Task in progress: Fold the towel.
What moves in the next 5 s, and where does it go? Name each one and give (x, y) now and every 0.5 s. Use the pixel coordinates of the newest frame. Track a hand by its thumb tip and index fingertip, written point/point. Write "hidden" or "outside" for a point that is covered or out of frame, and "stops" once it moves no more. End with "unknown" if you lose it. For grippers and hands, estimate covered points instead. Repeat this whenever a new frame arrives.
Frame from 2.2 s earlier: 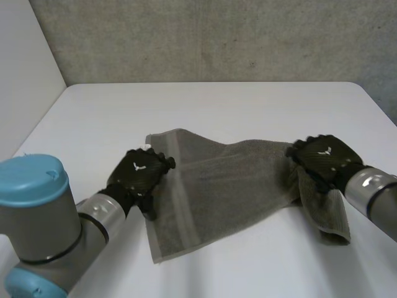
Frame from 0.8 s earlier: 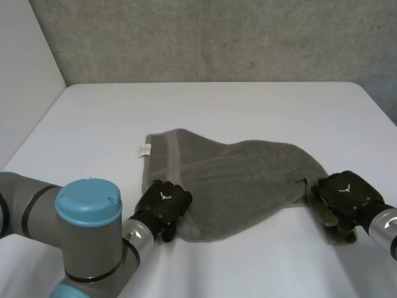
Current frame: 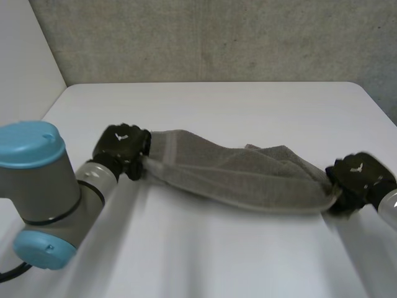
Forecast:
gray towel: (239, 174) (229, 133) (213, 101) (218, 140) (220, 157) (222, 153) (222, 141) (212, 114) (206, 104) (217, 131) (222, 148)
left hand: (136, 176)/(146, 155) (119, 101)/(127, 82) (113, 65)/(121, 47) (117, 127)/(127, 110) (116, 156)/(127, 140) (113, 156)/(123, 139) (93, 130)/(104, 111) (73, 65)/(83, 45) (84, 49)/(93, 31) (88, 113)/(99, 95) (96, 148)/(106, 126)
right hand: (334, 211)/(329, 180) (328, 113)/(322, 84) (306, 102)/(290, 79) (298, 173)/(275, 153) (309, 200)/(284, 175) (323, 194)/(301, 167) (346, 159)/(320, 132) (342, 84)/(318, 59) (316, 62)/(300, 38) (338, 119)/(310, 92) (342, 149)/(311, 121)

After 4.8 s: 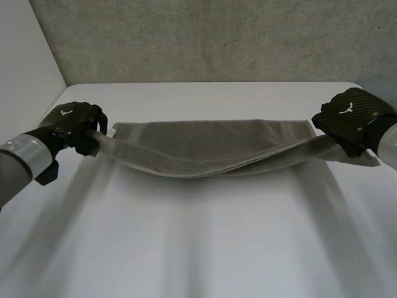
gray towel: (223, 148) (219, 148) (216, 149) (214, 149) (214, 148) (245, 152) (254, 155) (236, 156) (217, 156) (209, 159) (200, 161)
left hand: (91, 151)/(103, 133) (103, 144)/(111, 115) (115, 137)/(119, 97) (122, 138)/(129, 89) (121, 151)/(131, 98) (120, 158)/(130, 104) (124, 157)/(134, 102) (133, 157)/(144, 100) (141, 156)/(153, 99) (143, 148)/(153, 89) (145, 141)/(154, 80)
right hand: (351, 154)/(316, 125) (329, 142)/(302, 114) (307, 129)/(288, 102) (311, 144)/(289, 111) (323, 165)/(302, 137) (368, 151)/(353, 129) (370, 148)/(356, 126) (327, 165)/(311, 144) (283, 183)/(265, 161) (250, 173)/(226, 139) (217, 163)/(188, 118)

